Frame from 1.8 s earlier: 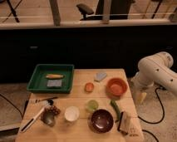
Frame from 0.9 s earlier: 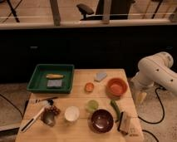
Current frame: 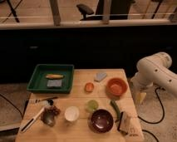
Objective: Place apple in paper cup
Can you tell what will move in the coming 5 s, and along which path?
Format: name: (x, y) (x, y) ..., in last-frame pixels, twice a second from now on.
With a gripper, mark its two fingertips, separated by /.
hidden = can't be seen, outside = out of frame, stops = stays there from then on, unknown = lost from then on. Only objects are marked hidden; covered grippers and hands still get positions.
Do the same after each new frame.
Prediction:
robot's right gripper: (136, 103)/(130, 83) (128, 101)/(121, 82) (121, 98)/(114, 80) (119, 96)/(112, 78) (116, 94)/(108, 77) (112, 93)/(105, 76) (110, 92)/(103, 75) (107, 92)/(100, 76) (105, 92)/(98, 76) (103, 92)/(96, 76) (102, 92)/(94, 77)

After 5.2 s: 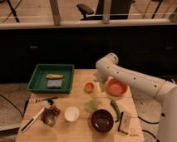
robot's right gripper: (102, 92)/(94, 77) (101, 91)/(92, 77) (100, 91)/(91, 77) (99, 91)/(90, 77) (98, 91)/(89, 78) (98, 92)/(89, 79) (97, 92)/(88, 80) (97, 92)/(87, 80) stops

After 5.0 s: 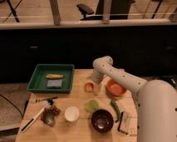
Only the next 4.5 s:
robot's right gripper: (97, 93)/(87, 81) (96, 93)/(87, 81) (96, 93)/(87, 81) (96, 93)/(87, 81) (96, 94)/(86, 82) (96, 94)/(87, 82) (96, 94)/(87, 82) (96, 94)/(86, 82) (96, 94)/(87, 82) (95, 94)/(83, 83)

